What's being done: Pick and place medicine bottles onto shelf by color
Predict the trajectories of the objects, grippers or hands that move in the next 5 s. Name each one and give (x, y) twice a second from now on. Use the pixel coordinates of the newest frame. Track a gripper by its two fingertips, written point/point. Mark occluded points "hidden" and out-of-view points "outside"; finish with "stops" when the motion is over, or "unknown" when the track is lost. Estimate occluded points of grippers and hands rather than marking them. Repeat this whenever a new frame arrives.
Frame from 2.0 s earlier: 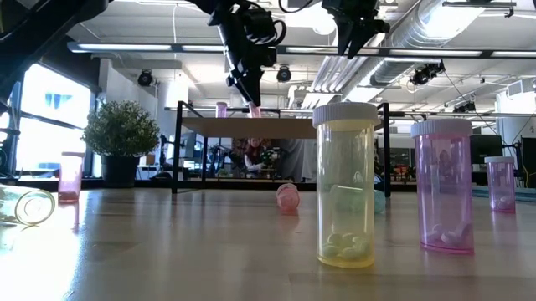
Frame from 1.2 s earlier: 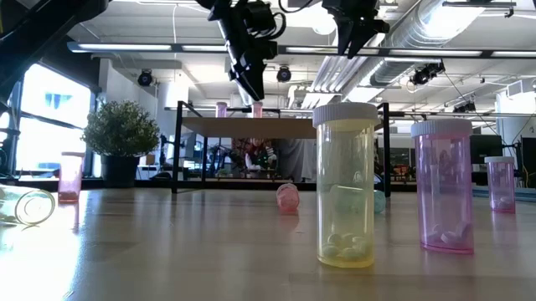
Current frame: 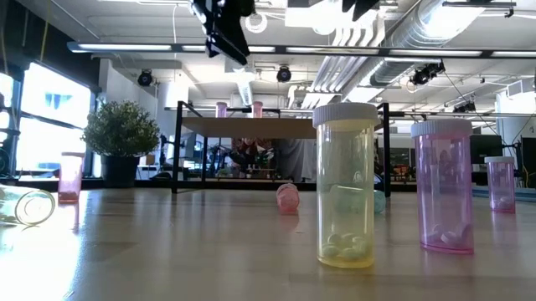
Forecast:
teal pill bottle: (358, 200) (358, 200) (358, 200) (358, 200) (358, 200) (358, 200) (358, 198) (359, 196) (331, 139) (313, 83) (319, 75)
robot's left gripper: (243, 60)/(245, 53) (214, 25)/(213, 15) (189, 19)/(186, 6) (184, 22)/(181, 9) (182, 26)/(179, 12) stops
robot's right gripper: (346, 13)/(354, 22) (357, 15)/(369, 23) (373, 53)/(390, 62) (330, 87)/(352, 104) (320, 130)/(342, 144) (330, 173)/(352, 180) (340, 199)/(359, 203) (344, 201)/(353, 203) (315, 132)/(324, 137) (302, 72)/(310, 76) (319, 61)/(327, 64)

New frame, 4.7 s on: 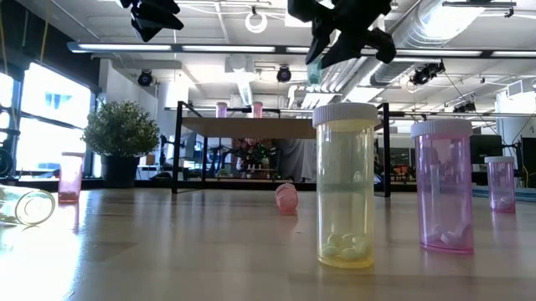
teal pill bottle: (314, 70) (322, 79) (321, 101) (312, 111) (306, 114) (304, 115) hidden hidden hidden hidden hidden
robot's left gripper: (183, 28)/(180, 15) (183, 28)/(180, 15) (191, 30)/(190, 23) (193, 30)/(194, 28) (193, 30)/(194, 28) (193, 31)/(194, 28) (193, 31)/(194, 28) (193, 31)/(194, 28) (193, 31)/(194, 28) (193, 31)/(194, 28) (193, 48)/(199, 45)
robot's right gripper: (309, 61)/(317, 64) (320, 71)/(327, 73) (315, 95)/(323, 95) (298, 103)/(304, 103) (298, 111)/(304, 111) (295, 111)/(303, 111) (294, 107)/(305, 108) (289, 106)/(298, 108) (289, 51)/(297, 54) (290, 54)/(297, 59) (292, 43)/(299, 49)

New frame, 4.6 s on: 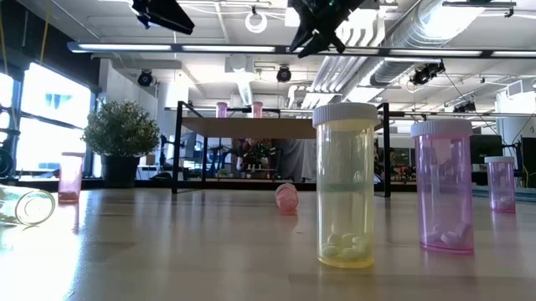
teal pill bottle: hidden hidden hidden hidden hidden hidden hidden hidden (292, 93) (273, 39) hidden
robot's left gripper: (192, 32)/(195, 28) (193, 52)/(199, 49) (193, 55)/(199, 52) (193, 55)/(199, 52) (193, 55)/(199, 52) (193, 55)/(199, 52) (193, 55)/(199, 52) (192, 57)/(198, 54) (195, 55)/(201, 51) (210, 38)/(213, 28) outside
robot's right gripper: (291, 50)/(298, 56) (294, 53)/(301, 58) (286, 84)/(294, 89) (281, 107)/(288, 112) (283, 122)/(290, 127) (283, 124)/(290, 128) (287, 130)/(294, 133) (285, 124)/(290, 126) (282, 96)/(286, 99) (262, 38)/(266, 44) outside

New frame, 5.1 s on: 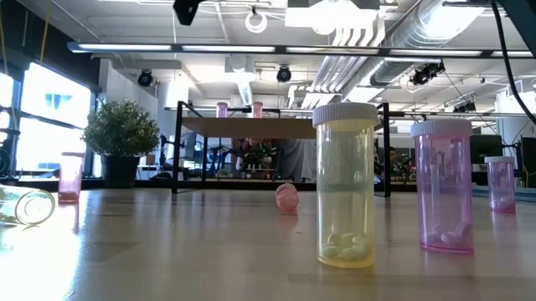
robot's left gripper: outside outside outside outside outside outside outside (252, 29)/(253, 23) (258, 33)/(259, 27) stops
robot's right gripper: outside outside outside outside outside outside outside outside outside/(255, 7) (247, 9)/(249, 21) (247, 13)/(248, 21)

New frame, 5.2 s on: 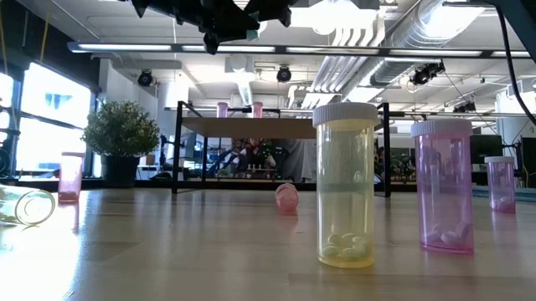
teal pill bottle: (252, 23) (253, 24) (283, 14) (314, 4) (325, 27) (305, 70) (302, 100) (301, 111) stops
robot's left gripper: (258, 32)/(259, 27) (257, 35)/(259, 27) (257, 26)/(261, 13) (256, 26)/(261, 14) (255, 28)/(260, 17) (254, 29)/(260, 18) (254, 30)/(260, 20) (254, 30)/(260, 20) (253, 33)/(259, 23) stops
robot's right gripper: (247, 13)/(248, 21) (248, 17)/(250, 24) (263, 14)/(265, 20) outside (318, 30)/(320, 36) (299, 68)/(302, 71) (296, 96)/(299, 97) (295, 109)/(298, 110) (296, 111)/(300, 111) (294, 105)/(299, 106) (295, 94)/(300, 95)

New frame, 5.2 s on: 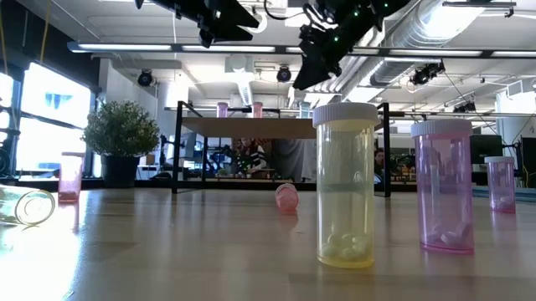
pink pill bottle: (70, 177) (70, 177) (70, 177) (70, 177) (70, 177) (70, 177) (70, 177) (71, 177) (74, 175) (99, 145) (172, 69)
robot's left gripper: (252, 35)/(258, 25) (242, 50)/(246, 41) (195, 65)/(188, 52) (125, 79)/(108, 64) (100, 96)/(82, 88) (90, 143)/(79, 140) (86, 162)/(78, 162) (88, 161)/(82, 161) (87, 161)/(83, 160) (113, 131)/(110, 127) (184, 51)/(184, 46)
robot's right gripper: (294, 87)/(300, 89) (299, 69)/(306, 76) (300, 63)/(309, 70) (307, 61)/(316, 67) (323, 41)/(329, 48) (336, 15)/(341, 24) (337, 17)/(342, 25) stops

